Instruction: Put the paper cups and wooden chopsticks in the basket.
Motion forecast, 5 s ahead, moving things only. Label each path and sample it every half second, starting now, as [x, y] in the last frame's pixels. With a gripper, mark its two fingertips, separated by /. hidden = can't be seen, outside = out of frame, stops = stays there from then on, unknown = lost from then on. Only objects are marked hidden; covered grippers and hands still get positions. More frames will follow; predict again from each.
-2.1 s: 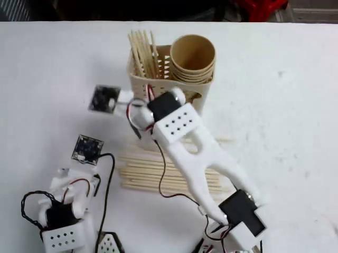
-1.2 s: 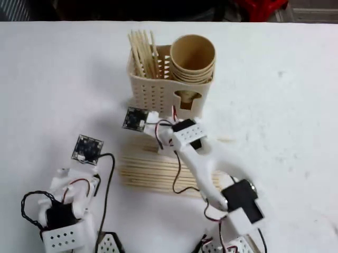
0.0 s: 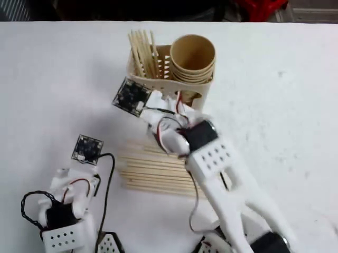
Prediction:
wooden chopstick: [172, 129] [140, 53] hidden [138, 80] stops
wooden chopstick: [189, 155] [189, 155] [189, 155] [189, 155] [189, 155] [189, 155] [189, 155] [189, 155] [189, 155] [188, 154] [182, 147]
left gripper: [91, 178]/[87, 177] [91, 178]/[87, 177] [91, 178]/[87, 177] [91, 178]/[87, 177] [86, 174]/[82, 172] [80, 170]/[75, 166] [121, 163]/[118, 155] [150, 159]/[147, 147] [160, 157]/[158, 144] [162, 156]/[159, 145] [161, 154]/[159, 146]
right gripper: [160, 124]/[163, 120] [126, 37]/[131, 34] [123, 17]/[128, 14] [134, 35]/[145, 30] [170, 91]/[182, 86] [212, 156]/[222, 151] [233, 177]/[241, 174] [239, 183]/[247, 179] stops

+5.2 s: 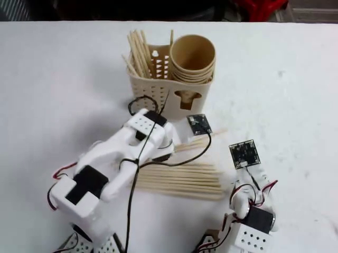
wooden chopstick: [180, 144] [171, 147] [169, 146] [167, 145] [166, 144] [164, 142] [163, 140] [169, 119] [168, 93] [163, 66] [158, 40]
wooden chopstick: [163, 151] [154, 156] [153, 156] [152, 158] [153, 159] [152, 166] stops
left gripper: [161, 152]/[160, 147] [153, 159]/[151, 154] [151, 158]/[150, 152] [155, 159]/[152, 150] [164, 155]/[157, 141] [166, 150]/[160, 138] [164, 144]/[161, 139] [162, 126]/[160, 121] [161, 98]/[158, 94] [161, 64]/[157, 62] [162, 31]/[156, 30]

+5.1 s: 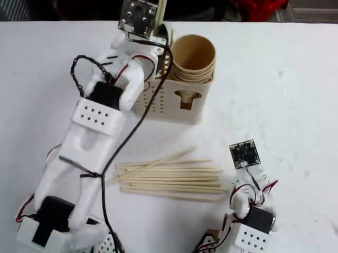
wooden chopstick: [157, 34] [151, 66] [153, 69] [153, 69] [153, 69] [153, 69] [153, 69] [153, 69] [153, 69] [153, 69] hidden
wooden chopstick: [152, 166] [152, 166] [152, 166] [152, 166] [152, 166] [152, 166] [153, 163] [152, 159] [150, 122] [148, 63] [165, 34]
wooden chopstick: [164, 163] [164, 163] [164, 163] [164, 163] [164, 163] [164, 163] [163, 161] [161, 157] [160, 155] stops
left gripper: [162, 24]/[156, 23] [156, 45]/[144, 43] [127, 76]/[119, 74] [150, 142]/[143, 134] [165, 159]/[158, 147] [166, 163]/[160, 151] [167, 161]/[164, 153] [166, 158]/[164, 153] [162, 119]/[159, 115] [157, 57]/[152, 53] [176, 12]/[169, 10]

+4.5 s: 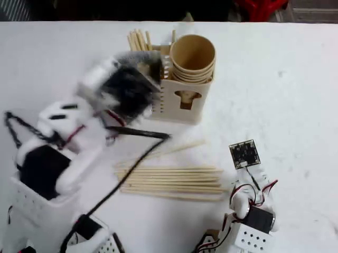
wooden chopstick: [148, 63] [165, 34] [152, 58] [152, 66] stops
wooden chopstick: [168, 168] [168, 168] [168, 168] [168, 168] [168, 168] [168, 168] [168, 168] [168, 168] [168, 168] [168, 168] [168, 153]
pile of wooden chopsticks: [171, 183] [171, 183] [171, 183] [171, 183] [171, 183] [171, 183] [171, 183] [171, 183] [171, 183] [172, 181] [172, 166]
left gripper: [157, 57]/[152, 53] [176, 12]/[169, 10] [162, 16]/[147, 13] [157, 90]/[148, 82] [155, 168]/[152, 155] [153, 203]/[153, 189] [153, 201]/[153, 187] [152, 199]/[152, 186] [152, 200]/[152, 187] [153, 194]/[153, 180] [154, 169]/[152, 155]

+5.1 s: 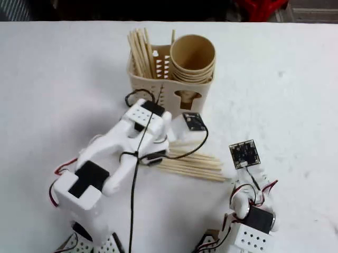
wooden chopstick: [167, 150] [167, 150] [168, 148] [168, 145] [170, 137] [171, 128] [151, 53] [146, 32] [151, 43] [158, 58] [163, 70]
left gripper: [154, 163]/[152, 150] [161, 156]/[159, 143] [166, 150]/[164, 139] [168, 147]/[166, 139] [170, 140]/[169, 135] [170, 130]/[169, 126] [157, 44]/[153, 41] [151, 19]/[146, 18] [150, 56]/[145, 52] [150, 103]/[145, 96] [155, 146]/[150, 135]

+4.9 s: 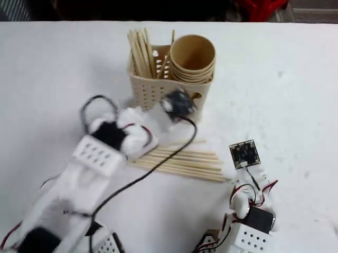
wooden chopstick: [158, 145] [158, 145] [158, 145] [160, 121] [161, 97] [155, 69] [146, 40] [142, 51] [140, 73] stops
left gripper: [151, 141]/[145, 131] [164, 150]/[160, 140] [171, 147]/[168, 141] [169, 121]/[167, 116] [168, 95]/[165, 90] [160, 59]/[156, 56] [150, 21]/[145, 20] [146, 39]/[136, 37] [156, 108]/[148, 100] [171, 156]/[167, 143] [170, 155]/[166, 142]

